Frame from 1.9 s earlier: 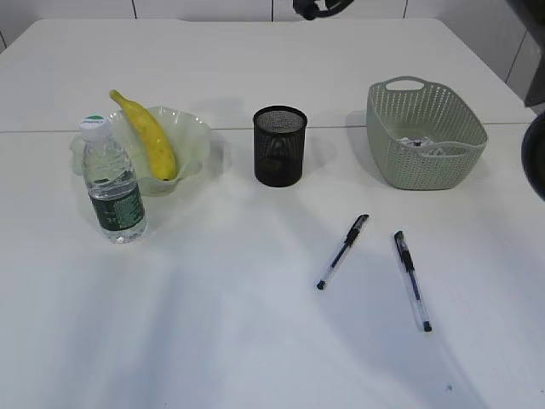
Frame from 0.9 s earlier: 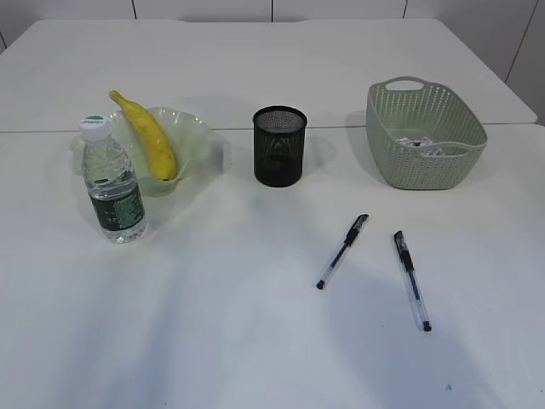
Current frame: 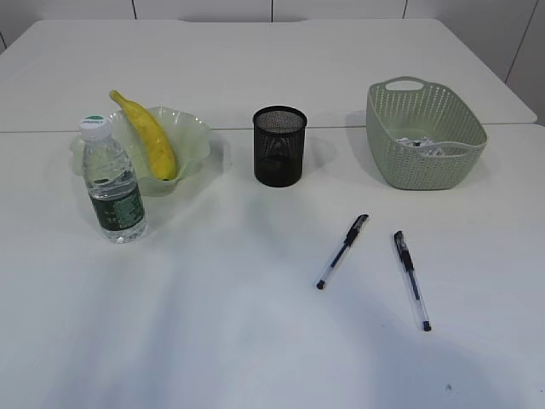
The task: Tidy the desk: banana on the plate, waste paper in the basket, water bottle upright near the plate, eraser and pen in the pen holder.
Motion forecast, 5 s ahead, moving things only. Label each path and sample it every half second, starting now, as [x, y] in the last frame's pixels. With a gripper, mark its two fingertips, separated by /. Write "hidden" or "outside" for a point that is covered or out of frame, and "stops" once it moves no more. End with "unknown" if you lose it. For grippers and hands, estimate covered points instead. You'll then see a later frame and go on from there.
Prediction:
robot's right gripper: outside outside outside outside outside outside outside outside [508, 125]/outside [492, 130]/[532, 124] [450, 159]/[486, 153]

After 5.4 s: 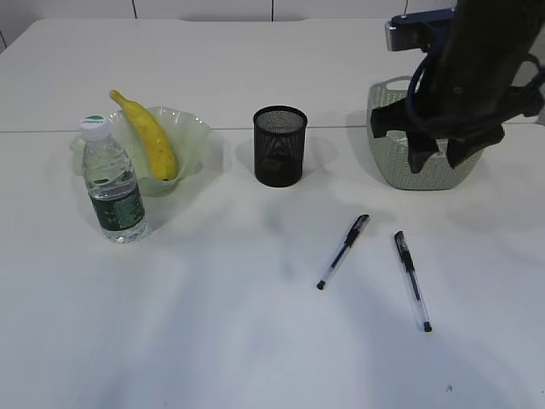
robot's right gripper: [419, 166]/[451, 161] [410, 205]/[440, 201] [402, 213]/[431, 210] [401, 228]/[428, 226] [404, 222]/[431, 223] [402, 239]/[428, 239] [393, 246]/[418, 246] [391, 246]/[416, 246] [391, 252]/[416, 252] [394, 251]/[418, 251] [403, 250]/[428, 248]

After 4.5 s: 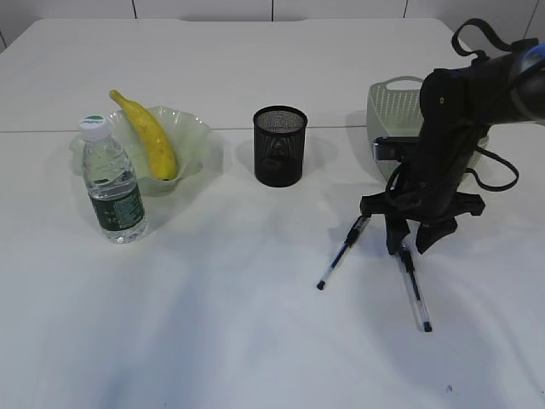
clear pen with black cap: [414, 281] [415, 282] [416, 282] [417, 282] [417, 282] [417, 282] [417, 282] [417, 282] [417, 283] [414, 269] [404, 213]
robot's right gripper: [393, 251]/[418, 251] [403, 250]/[427, 248] [400, 252]/[425, 250] [397, 250]/[422, 249] [399, 251]/[424, 250] [400, 255]/[424, 253] [404, 255]/[422, 254] [404, 259]/[414, 259] [404, 259]/[412, 259] [403, 252]/[411, 252] [389, 189]/[397, 189]

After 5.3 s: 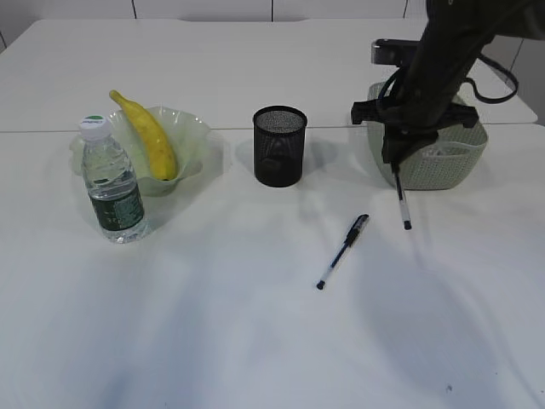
clear pen with black cap: [399, 181] [386, 131] [373, 88] [359, 59] [351, 31] [341, 16] [318, 10] [296, 11] [285, 29] [276, 57] [272, 68]
robot's right gripper: [390, 163]/[397, 163] [389, 99]/[397, 99] [361, 57]/[369, 56] [350, 26]/[358, 25] outside outside outside outside outside [274, 36]/[281, 34] [267, 61]/[273, 58]

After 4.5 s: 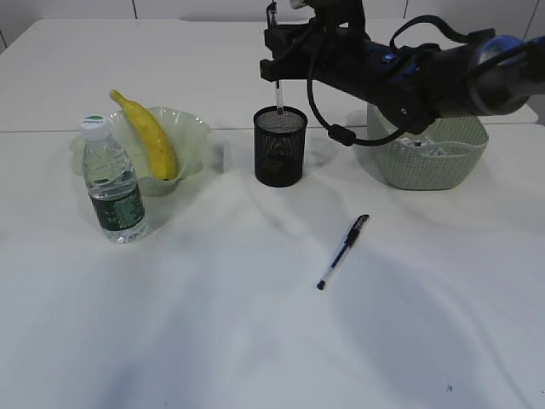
clear pen with black cap: [276, 58] [272, 69] [271, 77] [273, 92] [273, 117] [281, 148] stops
robot's right gripper: [274, 37]/[280, 35] [267, 61]/[273, 58] [270, 56]/[276, 54] [270, 55]/[276, 53] [270, 59]/[279, 56] [274, 64]/[285, 60] [284, 24]/[296, 21] [306, 1]/outside outside outside outside

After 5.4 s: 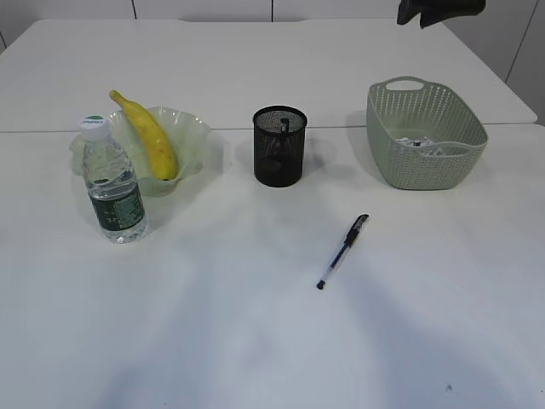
robot's right gripper: [405, 16]/[423, 18] [400, 42]/[418, 44] [396, 101]/[414, 104] [370, 125]/[386, 128] [359, 162]/[374, 166] [355, 203]/[369, 207] [345, 229]/[359, 234] [346, 230]/[360, 235] [343, 221]/[355, 227] stops

